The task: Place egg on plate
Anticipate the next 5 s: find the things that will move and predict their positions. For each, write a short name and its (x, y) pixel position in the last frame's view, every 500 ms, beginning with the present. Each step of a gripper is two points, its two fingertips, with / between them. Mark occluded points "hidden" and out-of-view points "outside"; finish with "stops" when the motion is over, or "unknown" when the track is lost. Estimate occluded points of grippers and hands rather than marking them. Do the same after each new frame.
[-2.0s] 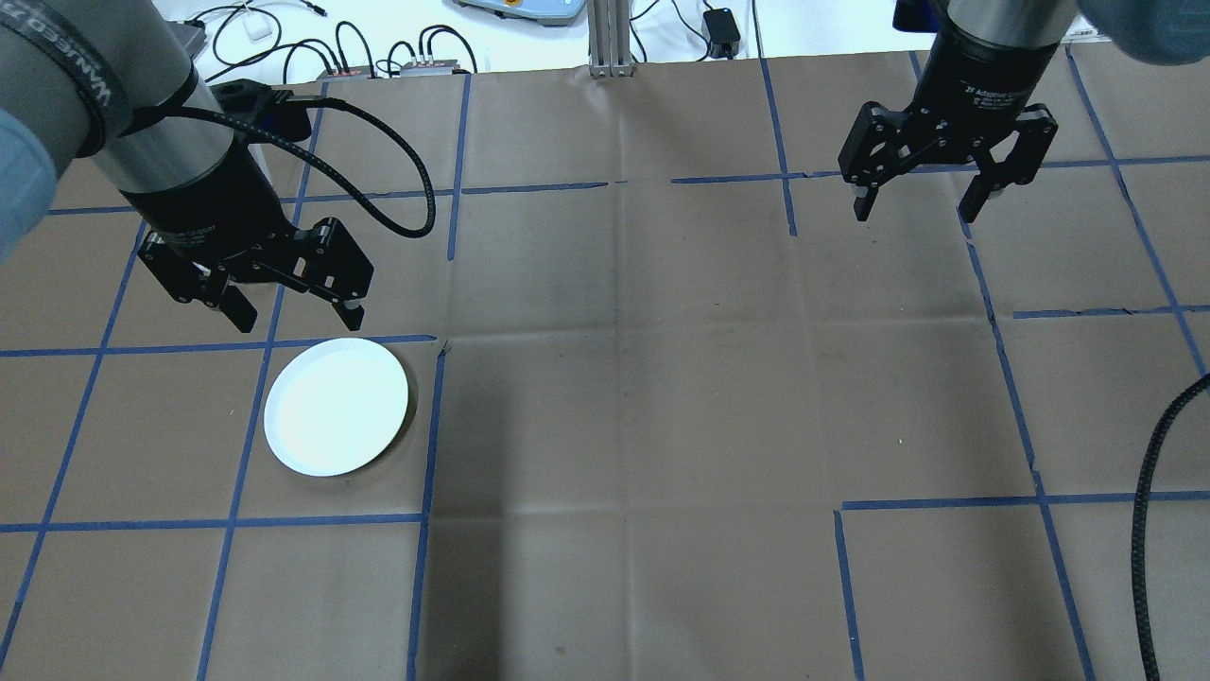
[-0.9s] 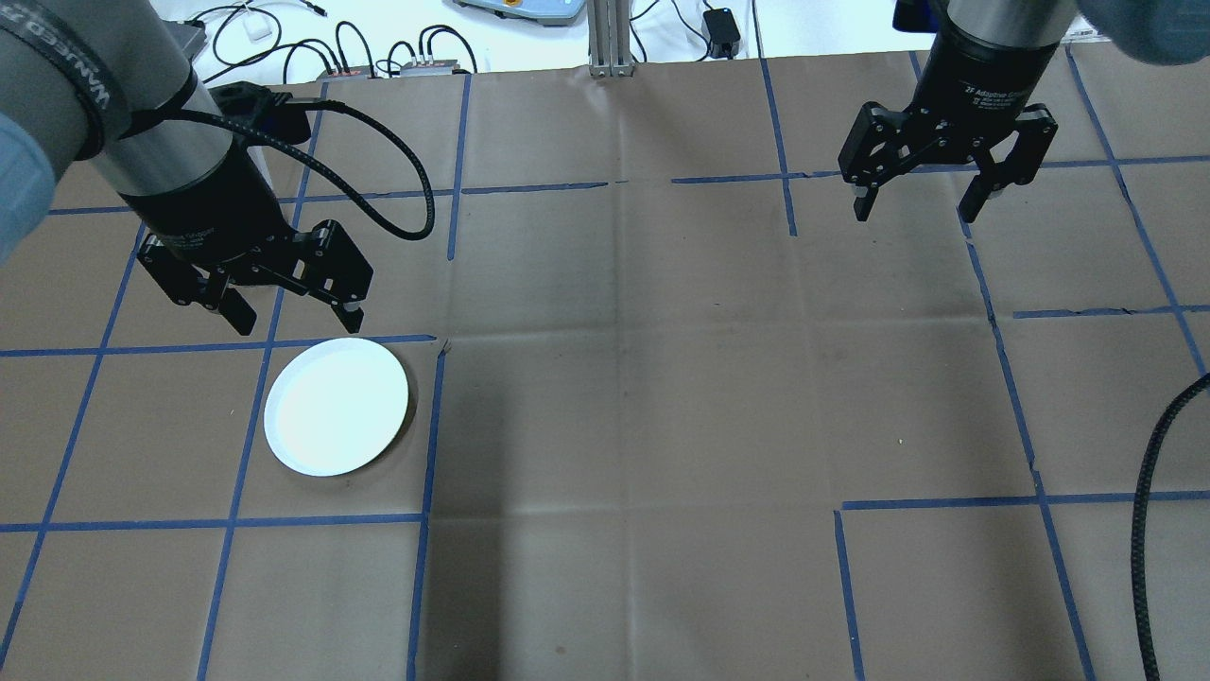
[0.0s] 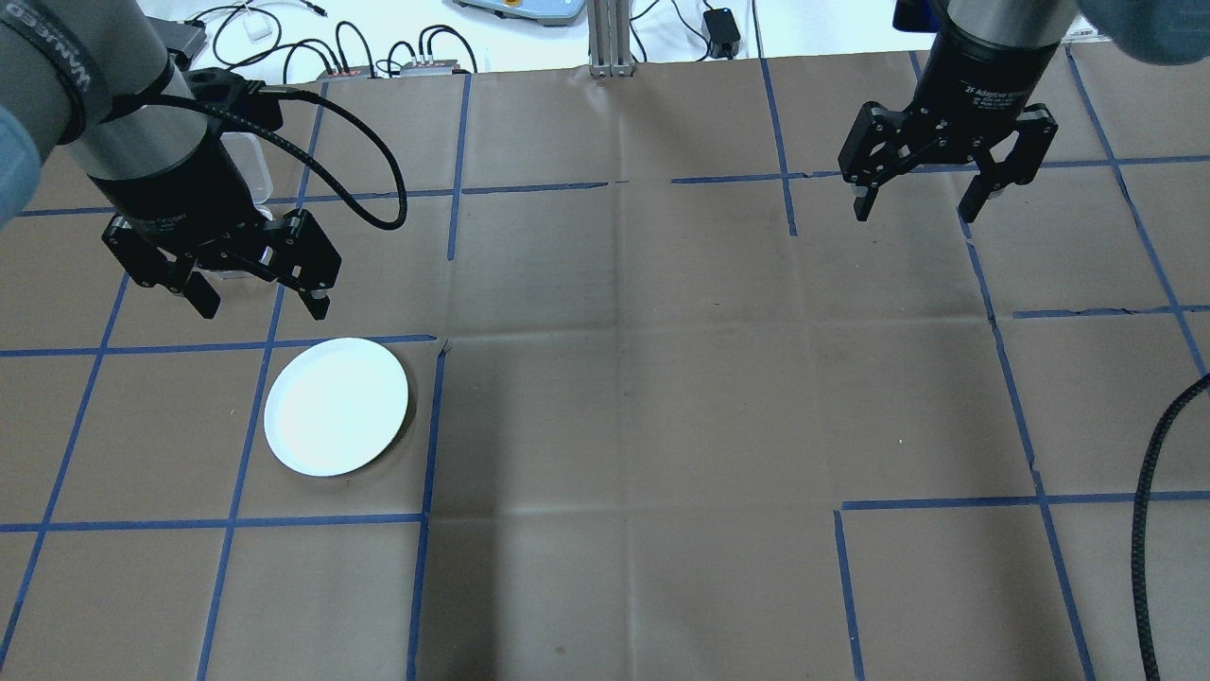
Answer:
robot's left gripper: (214, 308)/(315, 309) (138, 262)/(230, 259) (133, 233)/(211, 235) (153, 222)/(219, 226) (174, 243)/(234, 245) (171, 243)/(230, 245) (176, 243)/(231, 245) (190, 251)/(228, 252) (208, 254)/(212, 254) (206, 250)/(206, 250) (191, 254)/(191, 254)

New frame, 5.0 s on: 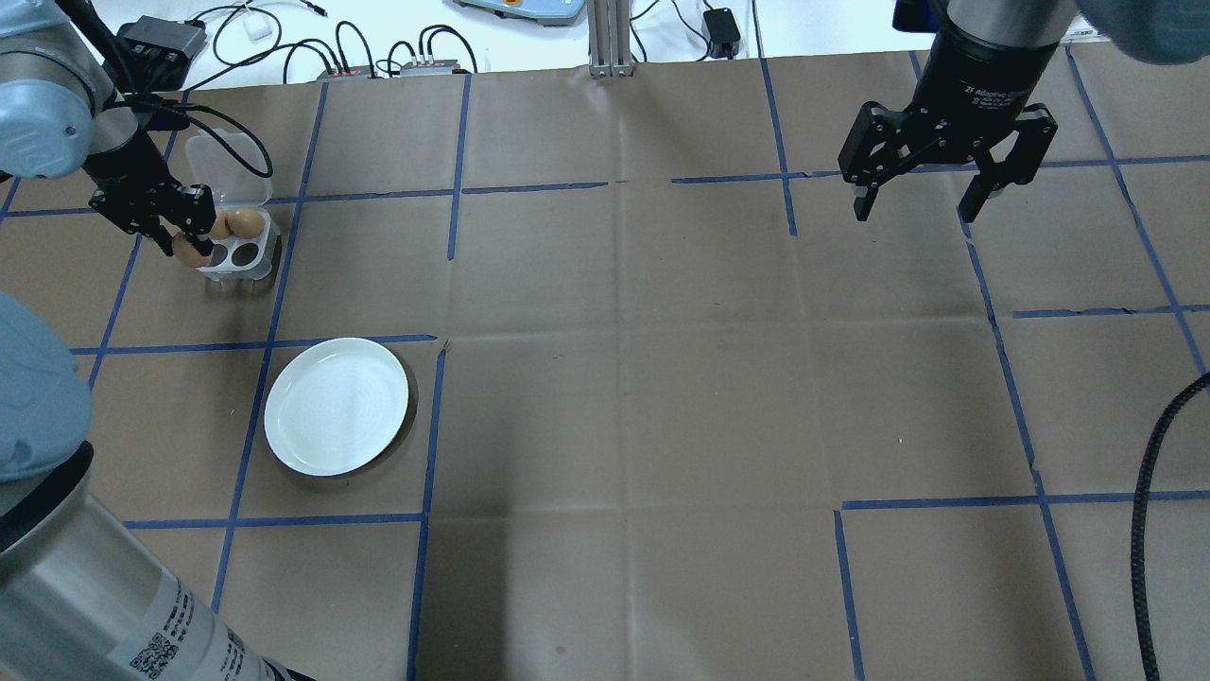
brown egg: (191, 248) (219, 324) (282, 388) (320, 395) (339, 374) (350, 356) stops
robot's left gripper: (192, 252)/(192, 252) (215, 325)/(217, 325) (275, 394)/(291, 389) (276, 398)/(342, 379) (265, 369)/(330, 355) (210, 284)/(268, 298) (187, 208)/(221, 246) (192, 183)/(207, 229) (205, 175)/(211, 226) (210, 186)/(212, 234) (215, 195)/(217, 242)

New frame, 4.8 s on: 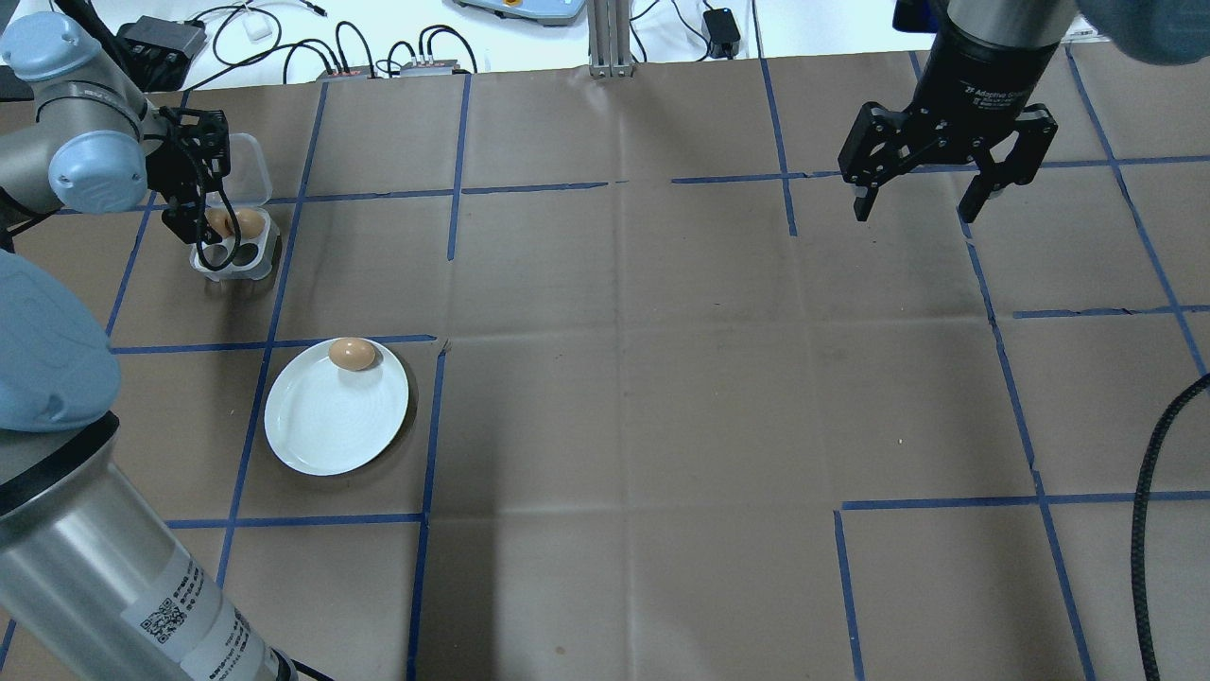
brown egg: (217, 223) (218, 223) (219, 225) (216, 220) (212, 224) (226, 271) (278, 355) (308, 395) (295, 396) stops
robot's left gripper: (214, 192)/(215, 240) (221, 205)/(222, 245) (224, 221)/(224, 236) (217, 217)/(218, 225) (207, 213)/(208, 221) (222, 274)/(225, 281) (270, 365)/(282, 386) (282, 368)/(310, 414) (256, 324)/(290, 370) (205, 263)/(259, 292) (186, 233)/(248, 234)

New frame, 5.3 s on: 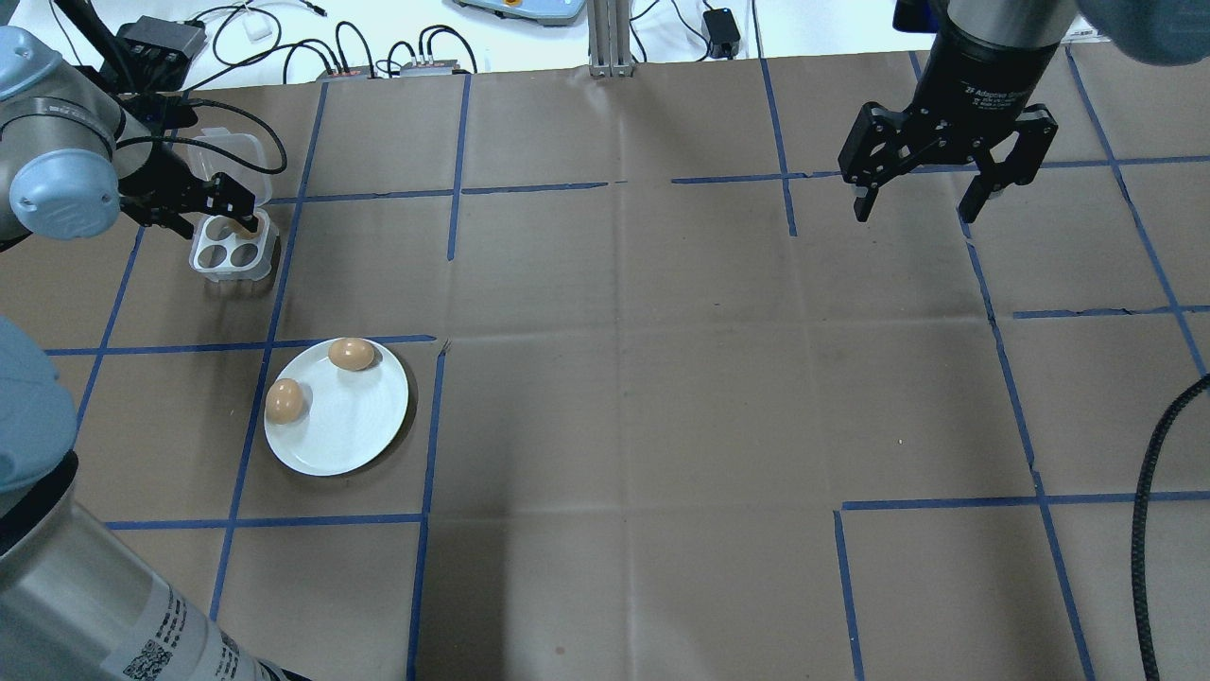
brown egg: (246, 221) (246, 221) (246, 221) (246, 221) (243, 223) (240, 222) (246, 210) (244, 206) (236, 202) (219, 204) (238, 259)
clear plastic egg carton: (233, 206) (233, 206) (233, 206) (233, 206) (233, 206) (231, 203) (252, 199) (266, 195) stops
robot's left gripper: (193, 231)/(253, 226) (195, 219)/(253, 211) (202, 225)/(258, 220) (211, 230)/(265, 224) (231, 233)/(261, 230) (247, 230)/(251, 229) (248, 220)/(252, 219) (248, 216)/(252, 215) (238, 212)/(242, 212) (217, 214)/(221, 213) (240, 271)/(244, 269)

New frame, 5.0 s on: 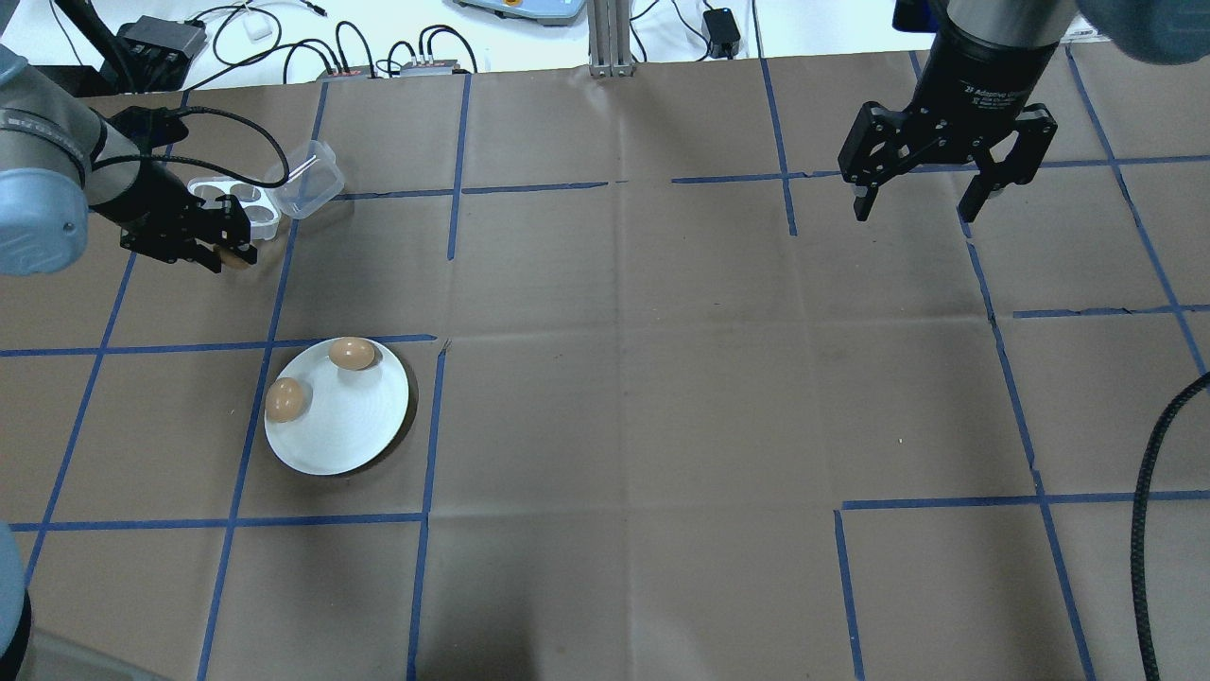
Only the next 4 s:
brown egg: (234, 255) (291, 330) (328, 368) (340, 389) (331, 382) stops
robot's left gripper: (237, 265)/(241, 264) (287, 346)/(306, 340) (302, 384)/(349, 371) (294, 399)/(360, 380) (266, 372)/(339, 354) (273, 321)/(358, 309) (300, 302)/(392, 295) (304, 294)/(397, 289) (306, 283)/(398, 279)

